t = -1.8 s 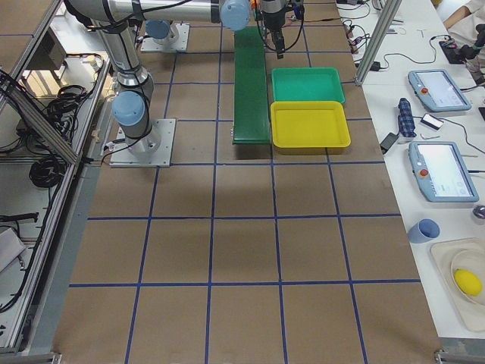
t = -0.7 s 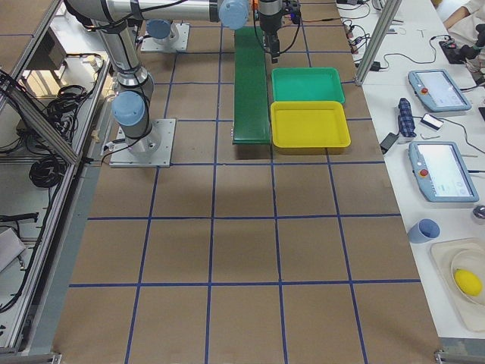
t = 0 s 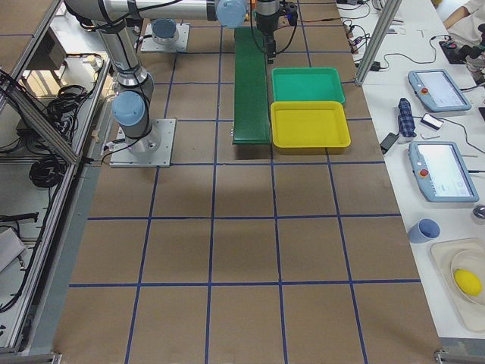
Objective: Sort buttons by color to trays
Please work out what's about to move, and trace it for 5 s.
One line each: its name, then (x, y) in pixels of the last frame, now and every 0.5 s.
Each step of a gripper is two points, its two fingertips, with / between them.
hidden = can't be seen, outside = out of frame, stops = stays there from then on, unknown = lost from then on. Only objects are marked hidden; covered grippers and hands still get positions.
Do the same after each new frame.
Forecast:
robot's left gripper: outside outside outside outside outside outside/(259, 2) outside/(258, 3) outside/(256, 3) stops

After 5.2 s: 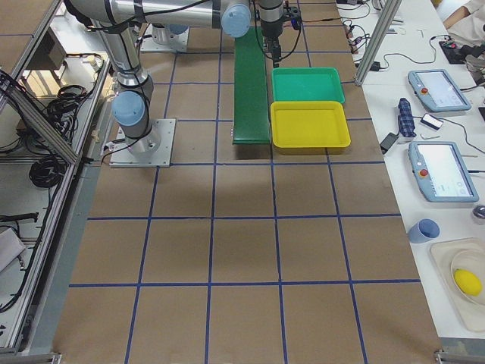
robot's left gripper: outside/(258, 1) outside (273, 4)/(275, 12) (258, 18)/(262, 26) (251, 21)/(255, 29) (252, 20)/(255, 28) outside/(265, 8) outside/(271, 4) (273, 7)/(273, 15) (274, 10)/(272, 18) (274, 13)/(272, 21)
robot's right gripper: (271, 50)/(276, 66) (271, 50)/(276, 65) (271, 50)/(276, 65) (271, 50)/(276, 65) (271, 50)/(276, 65) (271, 53)/(276, 68) (270, 60)/(275, 75) (268, 57)/(273, 72) stops

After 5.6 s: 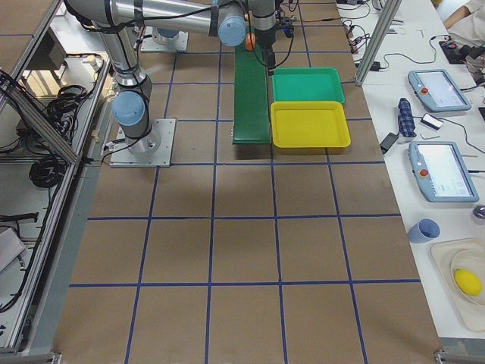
orange cylinder with white print: (250, 42) (250, 44) (250, 46) (250, 48) (250, 50) (250, 53) (250, 55) (251, 57) (251, 59) (251, 61) (251, 63)
robot's left gripper: (273, 17)/(271, 24) (273, 14)/(271, 22) (272, 16)/(270, 24) (273, 15)/(271, 23) (273, 15)/(270, 23) (274, 16)/(270, 24) (275, 18)/(270, 24) (275, 18)/(270, 25) (275, 19)/(270, 25) (276, 13)/(271, 20) (274, 5)/(270, 12)

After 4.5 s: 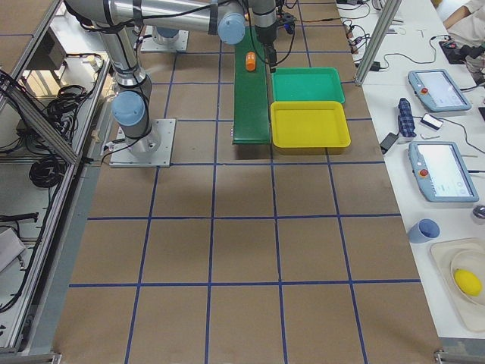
orange cylinder with white print: (251, 61) (251, 63) (251, 66) (251, 68) (251, 70) (251, 73) (251, 75) (251, 77) (251, 80) (252, 82) (252, 85)
plain orange cylinder: hidden hidden hidden (250, 27) (250, 29) (249, 30) (248, 30) (248, 33) (248, 35) (248, 38) (249, 40)
robot's left gripper: (276, 13)/(271, 20) (274, 5)/(270, 12) (262, 5)/(261, 12) (247, 17)/(252, 23) (246, 24)/(253, 30) (244, 22)/(250, 29) (244, 22)/(250, 29) (245, 21)/(251, 28) (248, 14)/(254, 21) outside/(261, 2) outside/(266, 2)

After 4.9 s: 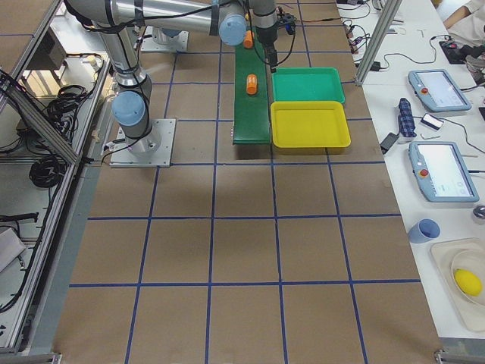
orange cylinder with white print: (252, 84) (252, 87) (252, 90) (252, 92) (252, 94) (252, 97) (252, 100) (252, 103) (252, 106) (252, 109) (252, 112)
plain orange cylinder: (249, 39) (249, 42) (249, 44) (249, 46) (249, 48) (249, 50) (249, 53) (250, 55) (250, 56) (250, 59) (250, 61)
robot's left gripper: outside/(265, 1) (266, 3)/(266, 9) (264, 8)/(264, 14) (263, 11)/(263, 16) (263, 10)/(263, 15) (262, 10)/(262, 15) (262, 12)/(262, 16) (262, 13)/(262, 16) (264, 7)/(264, 10) (265, 5)/(266, 8) (256, 19)/(257, 22)

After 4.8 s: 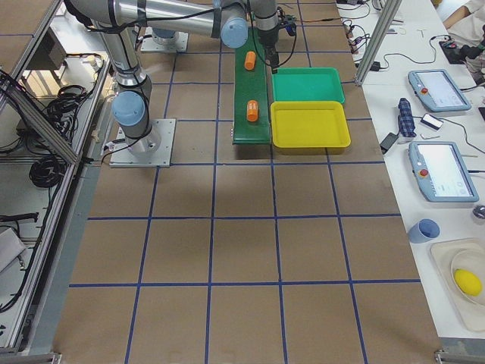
orange cylinder with white print: (252, 111) (252, 113) (252, 116) (252, 119) (252, 122) (253, 125) (253, 129) (253, 132) (252, 144) (250, 159) (249, 169)
plain orange cylinder: (250, 61) (250, 63) (250, 65) (250, 67) (250, 70) (250, 72) (250, 75) (250, 77) (250, 79) (251, 81) (251, 84)
small dark push button: hidden hidden hidden hidden (251, 38) (251, 39) (251, 41) (251, 44) (251, 46) stops
robot's left gripper: (260, 14)/(261, 17) (254, 22)/(254, 25) (252, 22)/(253, 27) (260, 1)/(262, 9) outside/(262, 0) (263, 3)/(262, 11) (261, 8)/(261, 15) (261, 11)/(260, 15) (262, 7)/(262, 11) (263, 4)/(263, 8) (256, 17)/(256, 21)

